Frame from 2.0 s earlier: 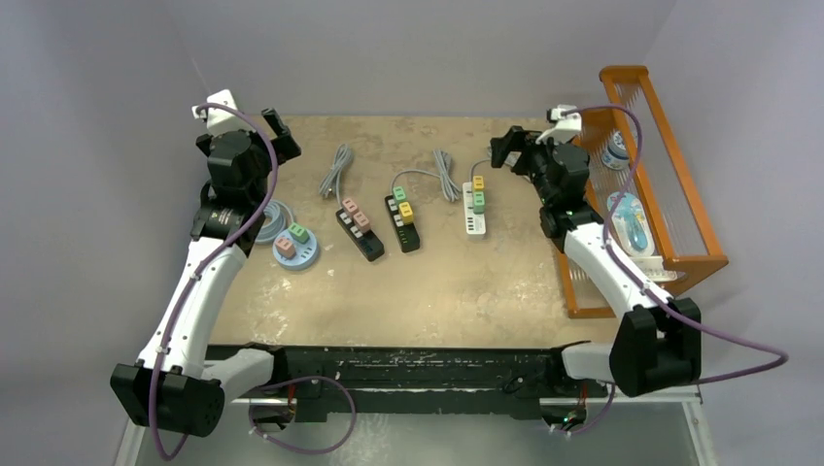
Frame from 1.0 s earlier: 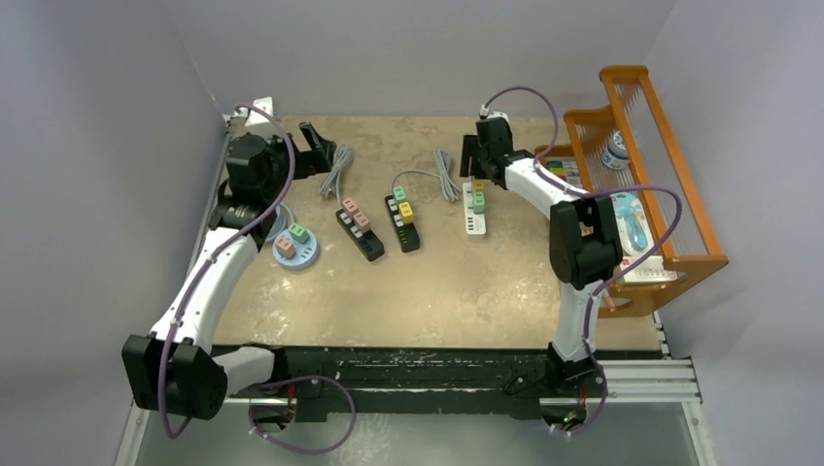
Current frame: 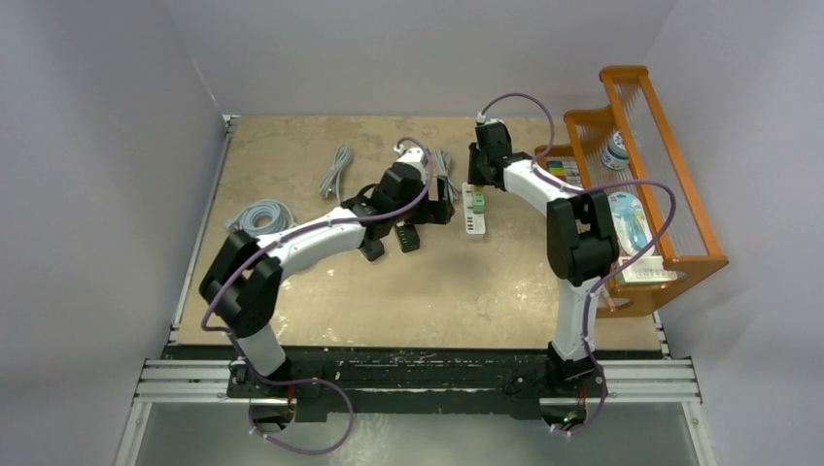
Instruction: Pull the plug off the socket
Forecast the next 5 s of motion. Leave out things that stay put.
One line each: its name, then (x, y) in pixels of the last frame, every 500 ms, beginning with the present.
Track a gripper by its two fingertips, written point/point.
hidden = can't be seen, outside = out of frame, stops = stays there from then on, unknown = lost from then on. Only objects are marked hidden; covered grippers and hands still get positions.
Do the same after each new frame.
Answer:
white power strip: (474, 209) (472, 195) (468, 192) (462, 197) stops
yellow plug: (478, 184) (477, 172) (486, 163) (501, 156) (521, 174) (506, 207) (504, 220) stops
robot's left gripper: (417, 207)/(452, 209) (438, 208)/(470, 206) (453, 209)/(479, 206) (457, 214)/(465, 212) (454, 216)/(462, 214) (453, 216)/(462, 215) (453, 216)/(461, 215) (453, 216)/(461, 215) (451, 218)/(460, 217) (451, 218)/(460, 217) (456, 212)/(465, 210)
robot's right gripper: (472, 178)/(481, 178) (476, 161)/(484, 161) (466, 157)/(473, 157) (475, 146)/(483, 146) (515, 172)/(522, 175) (498, 202)/(504, 204) (498, 188)/(518, 194) (466, 179)/(484, 177) (461, 200)/(475, 199) (463, 198)/(470, 198) (472, 191)/(479, 191)

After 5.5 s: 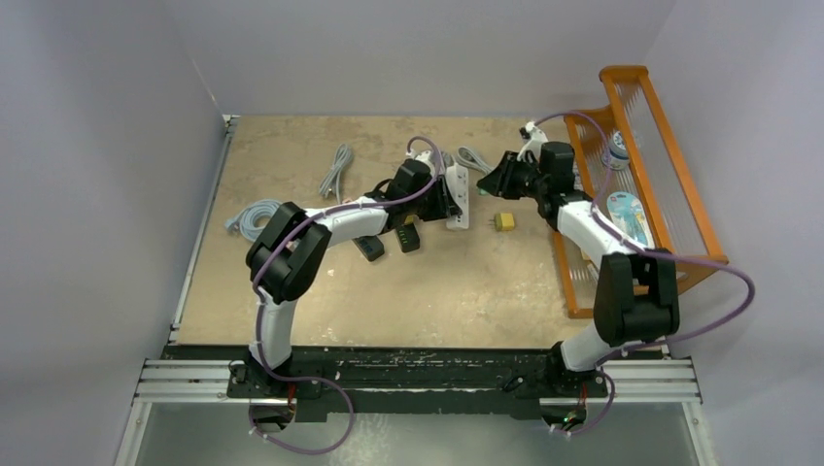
white power strip: (457, 197) (479, 161) (484, 161) (473, 172) (470, 174) (470, 174) (470, 174) (470, 174) hidden hidden (470, 174)
green plug: (487, 188) (489, 241) (490, 257) (492, 263) stops
black power strip: (403, 223) (403, 223) (403, 223) (403, 223) (403, 223) (403, 223) (404, 223) (408, 220) (417, 193) (421, 185) (424, 183)
green plug: hidden hidden hidden (399, 194) (399, 194) (399, 194) hidden (402, 193) (416, 163) (422, 154) (427, 152)
robot's left gripper: (451, 212)/(460, 211) (473, 171)/(481, 169) (478, 177)/(486, 176) (460, 168)/(482, 163) (404, 100)/(429, 92) (336, 142)/(361, 128) (332, 154)/(358, 139) (340, 155)/(364, 141) (379, 166)/(402, 154) (395, 169)/(415, 156) (413, 170)/(418, 167)
robot's right gripper: (481, 182)/(488, 182) (482, 237)/(488, 238) (482, 252)/(487, 254) (482, 245)/(497, 250) (455, 196)/(476, 193) (405, 195)/(425, 188) (397, 210)/(415, 202) (404, 208)/(412, 206) (415, 172)/(423, 170) (418, 171)/(426, 169) (422, 170)/(429, 168)

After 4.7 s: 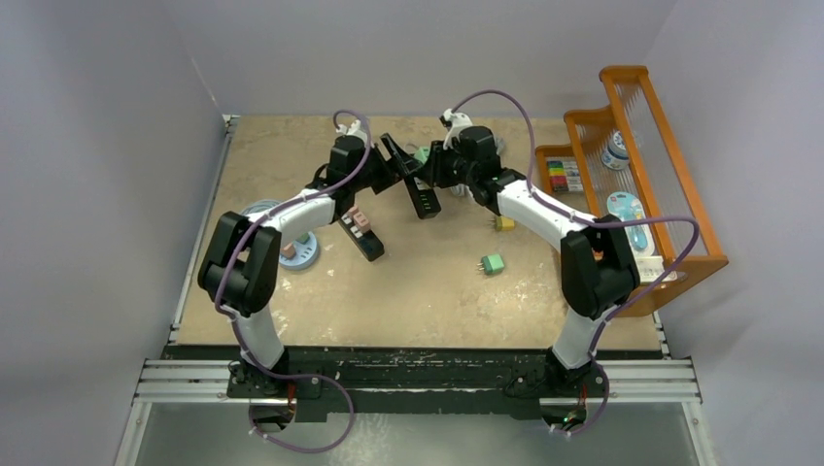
black power strip: (421, 187) (424, 183) (420, 192) (417, 197) (415, 199) (415, 200) (417, 203) (418, 205) (426, 202) (424, 200) (416, 189)
yellow plug: hidden hidden hidden (500, 204) (505, 234) (511, 259) (516, 265) stops
green plug: (422, 156) (428, 153) (425, 164) (422, 170) (422, 172) (423, 174) (425, 179) (424, 183) (432, 180) (441, 171) (455, 206)
robot's left gripper: (401, 176)/(421, 164) (413, 170)/(419, 165) (408, 181)/(415, 176) (405, 186)/(413, 182) (405, 187)/(412, 183) (405, 189)/(413, 185) (409, 192)/(416, 189) (409, 193)/(417, 190) (412, 195)/(420, 192) (416, 183)/(424, 180) (413, 171)/(422, 168)
robot's right gripper: (419, 173)/(426, 171) (423, 169)/(430, 167) (446, 147)/(453, 144) (492, 198)/(498, 200) (493, 209)/(500, 213) (493, 185)/(514, 191) (433, 163)/(454, 157) (421, 176)/(426, 174) (425, 178)/(431, 177) (443, 163)/(449, 161) (463, 187)/(468, 188)

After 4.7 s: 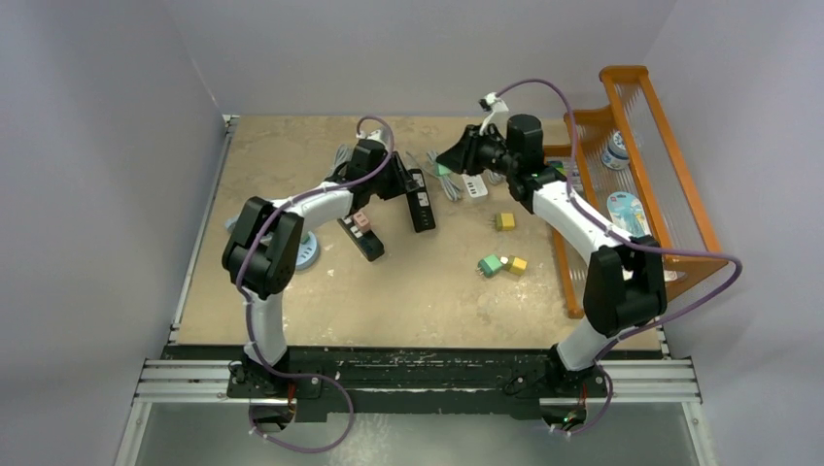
black power strip: (418, 201) (414, 178) (400, 185) (398, 187) hidden (398, 187) stops
green plug: (444, 167) (465, 240) (467, 257) stops
black power strip: (360, 234) (360, 234) (360, 234) (360, 234) (362, 233) (363, 233) (367, 213) (368, 208) (366, 208) (363, 216) (360, 214)
pink plug: (362, 221) (362, 221) (362, 221) (362, 221) hidden (366, 219) (375, 197) (376, 192) (378, 191) (389, 199) (414, 247)
pink plug: hidden (350, 206) (350, 206) (350, 206) (350, 206) hidden (366, 174) (363, 176) (367, 177) (364, 189) (364, 187)
robot's left gripper: (409, 188)/(417, 185) (407, 164)/(415, 161) (377, 158)/(401, 149) (303, 127)/(329, 111) (293, 178)/(319, 161) (326, 221)/(352, 205) (335, 218)/(360, 201) (343, 212)/(366, 193) (355, 200)/(360, 195) (350, 210)/(357, 204) (348, 206)/(356, 201)
robot's right gripper: (441, 157)/(447, 156) (461, 232)/(466, 232) (456, 239)/(471, 238) (363, 198)/(379, 183) (355, 220)/(366, 209) (359, 216)/(364, 211) (374, 190)/(380, 188) (368, 189)/(373, 186) (369, 187)/(374, 185) (387, 187)/(390, 183) (407, 239)/(413, 238)

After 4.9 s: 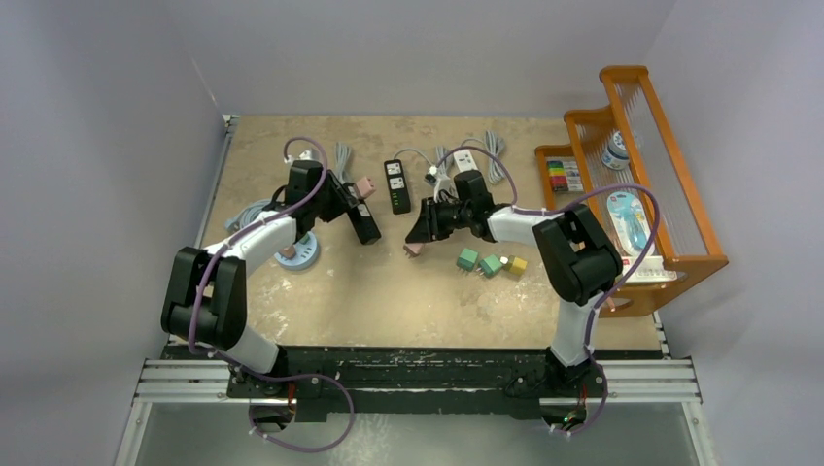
black power strip: (360, 214) (360, 215) (360, 214) (359, 214) (361, 215) (360, 215) (358, 191) (347, 179) (336, 181) (335, 189) (335, 189)
pink plug: (364, 187) (365, 188) (366, 189) (366, 189) (365, 188) (377, 169) (398, 180) (405, 211) (407, 232) (407, 232) hidden
robot's left gripper: (348, 206)/(356, 201) (348, 206)/(356, 201) (349, 204)/(357, 199) (349, 203)/(357, 199) (348, 206)/(356, 202) (353, 205)/(361, 201) (348, 187)/(356, 182) (325, 162)/(333, 156) (311, 161)/(334, 146) (247, 164)/(272, 141) (225, 225)/(243, 195)
robot's right gripper: (407, 239)/(412, 237) (389, 198)/(401, 193) (373, 188)/(384, 183) (359, 187)/(368, 182) (356, 195)/(360, 193) (377, 179)/(384, 176) (393, 171)/(399, 168) (402, 226)/(407, 223) (395, 237)/(408, 229) (359, 213)/(381, 193) (307, 224)/(322, 201)

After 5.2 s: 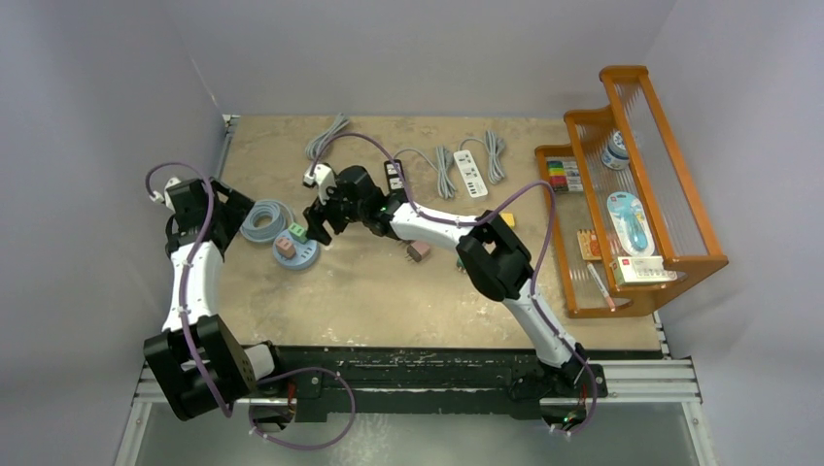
round blue socket: (296, 250) (296, 250) (297, 250) (316, 228) (314, 223) (322, 225) (310, 227) (305, 229) (316, 229) (334, 228) (340, 229)
green plug: (299, 233) (299, 233) (299, 228) (320, 204) (321, 196) (331, 198) (363, 165) (429, 173) (460, 221) (473, 229) hidden
pink plug: (286, 247) (286, 247) (288, 243) (310, 218) (309, 209) (316, 211) (311, 215) (309, 218) (321, 218) (340, 218) (346, 220)
robot's left gripper: (233, 231)/(251, 202) (237, 228)/(254, 199) (240, 231)/(257, 202) (280, 238)/(296, 210) (297, 222)/(304, 203) (306, 214)/(308, 205) (291, 220)/(295, 211) (285, 218)/(290, 210) (300, 218)/(306, 210) (321, 215)/(326, 207) (328, 214)/(334, 208)
robot's right gripper: (307, 235)/(321, 213) (292, 236)/(303, 216) (296, 234)/(298, 229) (317, 211)/(321, 205) (315, 203)/(319, 198) (326, 205)/(331, 201) (357, 160)/(361, 156) (424, 181)/(430, 179) (456, 222)/(463, 222) (463, 221)/(485, 224) (388, 191)/(406, 181)

